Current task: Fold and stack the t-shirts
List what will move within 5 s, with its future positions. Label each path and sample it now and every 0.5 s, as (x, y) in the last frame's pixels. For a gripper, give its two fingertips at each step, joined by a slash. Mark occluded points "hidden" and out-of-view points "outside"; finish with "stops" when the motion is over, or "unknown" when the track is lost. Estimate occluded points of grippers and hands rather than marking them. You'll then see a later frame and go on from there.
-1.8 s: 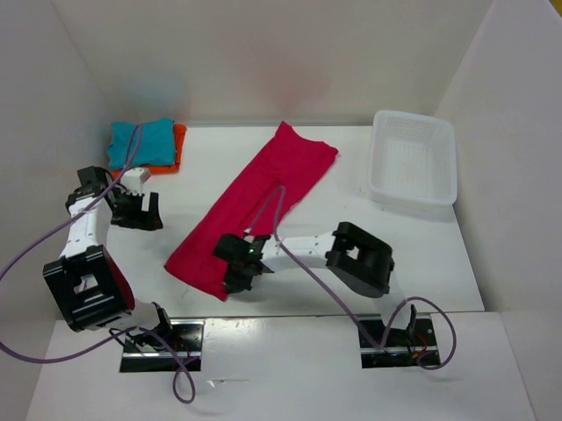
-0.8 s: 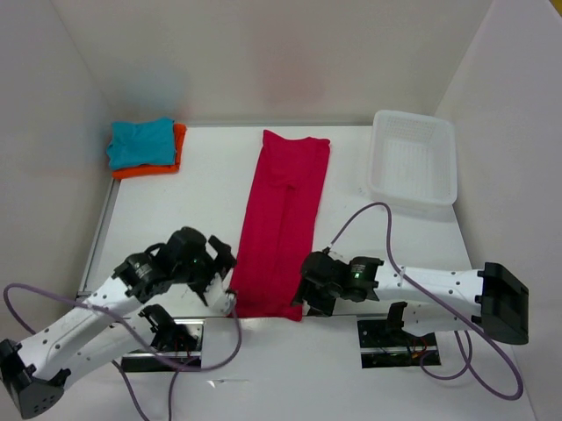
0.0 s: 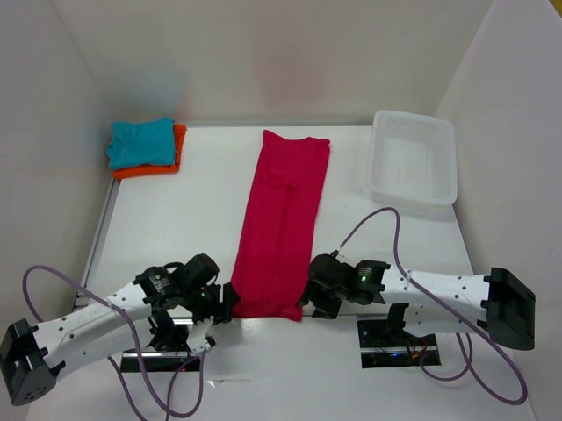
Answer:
robot's left gripper: (240, 301)/(223, 308) (243, 312)/(231, 317) (245, 306)/(230, 311) (240, 313)/(240, 313) (248, 302)/(248, 302) stops
robot's right gripper: (297, 305)/(312, 313) (298, 306)/(313, 314) (295, 309)/(312, 316) (295, 310)/(310, 316) (294, 312)/(307, 316) (293, 312)/(306, 316) (278, 294)/(290, 298) (283, 307)/(297, 313) (285, 313)/(299, 318) (284, 317)/(302, 323) (292, 320)/(297, 322)

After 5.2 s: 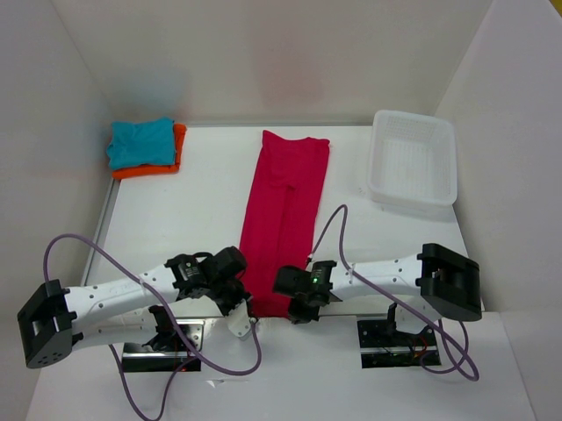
red t-shirt: (281, 226) (284, 211) (291, 196) (294, 191) stops
robot's left gripper: (246, 302)/(246, 302) (248, 263)/(248, 263) (261, 208)/(261, 208) (266, 191)/(266, 191) (266, 182)/(266, 182) (259, 171)/(267, 190) (236, 160)/(247, 181) (256, 228)/(249, 253) (265, 230)/(260, 246) (263, 237)/(263, 238) (263, 238)/(263, 238)
robot's right gripper: (295, 320)/(295, 320) (302, 279)/(302, 279) (324, 213)/(324, 213) (328, 193)/(328, 193) (324, 192)/(324, 192) (320, 178)/(329, 181) (317, 191)/(324, 192) (319, 224)/(336, 229) (317, 226)/(334, 231) (319, 234)/(337, 240) (322, 236)/(328, 239)

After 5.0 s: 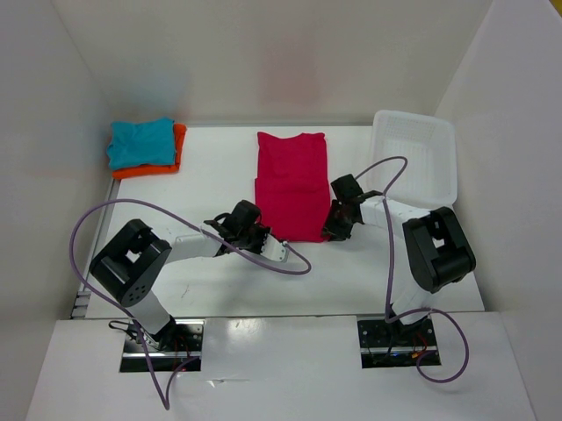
red t-shirt: (292, 189) (289, 194) (284, 212) (280, 222) (275, 219) (276, 213) (276, 211) (276, 211) (276, 211) (276, 211) (282, 209)
robot's left gripper: (263, 238)/(263, 238) (261, 245)/(261, 245) (249, 256)/(249, 256) (246, 236)/(246, 236) (243, 197)/(243, 197) (244, 184)/(244, 184) (234, 176)/(247, 191) (231, 172)/(246, 191) (215, 188)/(236, 199) (217, 195)/(236, 202) (225, 180)/(244, 185)
robot's right gripper: (322, 236)/(328, 239) (324, 240)/(324, 240) (320, 254)/(320, 254) (316, 246)/(316, 246) (311, 214)/(311, 214) (310, 190)/(310, 190) (310, 182)/(318, 186) (297, 181)/(307, 184) (294, 185)/(310, 188) (300, 182)/(300, 182) (308, 182)/(308, 182)

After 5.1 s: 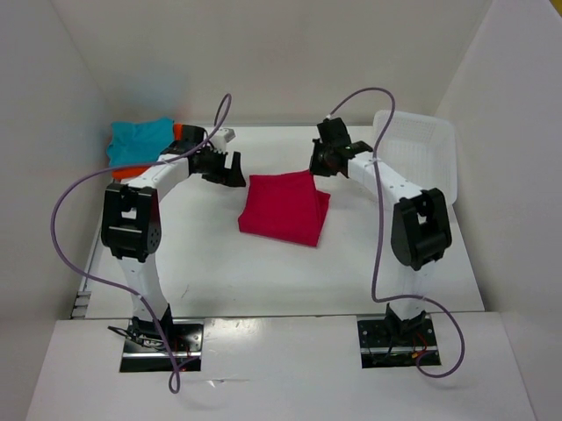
red t-shirt: (284, 208) (295, 204) (300, 207) (300, 208) (298, 207) (298, 207) (297, 207) (288, 205) (267, 206) (266, 208) (252, 199)
robot's left gripper: (228, 180)/(246, 185) (239, 184)/(257, 190) (247, 190)/(264, 198) (255, 204)/(269, 210) (249, 218)/(264, 224) (250, 201)/(268, 208) (254, 201)/(272, 208) (245, 206)/(263, 211) (232, 210)/(249, 212) (248, 214)/(248, 214) (236, 205)/(236, 205)
robot's right gripper: (311, 172)/(311, 172) (332, 193)/(332, 193) (336, 178)/(350, 185) (332, 220)/(332, 220) (336, 219)/(337, 219) (333, 207)/(345, 213) (329, 218)/(337, 222) (322, 215)/(322, 215) (298, 213)/(298, 213) (298, 213)/(299, 213) (305, 197)/(325, 202)

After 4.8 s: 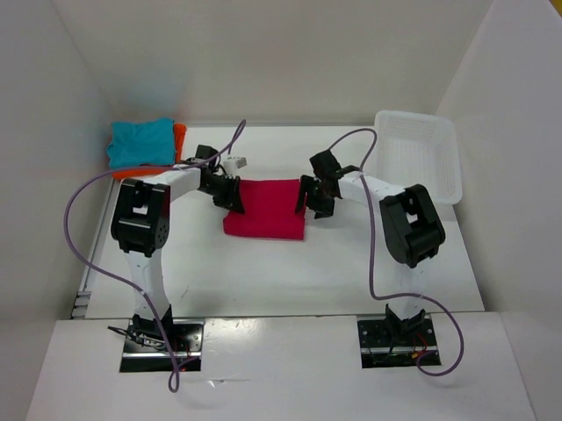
red t-shirt: (265, 209) (233, 185) (200, 157) (165, 128) (154, 131) (150, 136) stops
robot's left gripper: (243, 212)/(243, 212) (223, 187)/(223, 187) (177, 147)/(177, 147) (146, 116)/(146, 116) (122, 122)/(122, 122) (100, 126)/(122, 132) (93, 128)/(118, 134) (94, 143)/(118, 150) (89, 126)/(117, 134) (93, 140)/(124, 143) (95, 223)/(128, 216)
robot's right gripper: (296, 211)/(314, 216) (314, 187)/(335, 194) (315, 190)/(336, 197) (318, 194)/(339, 201) (317, 196)/(339, 202) (312, 195)/(334, 201) (311, 196)/(333, 201) (308, 187)/(331, 194) (311, 188)/(338, 194) (332, 195)/(362, 200) (338, 196)/(368, 198)

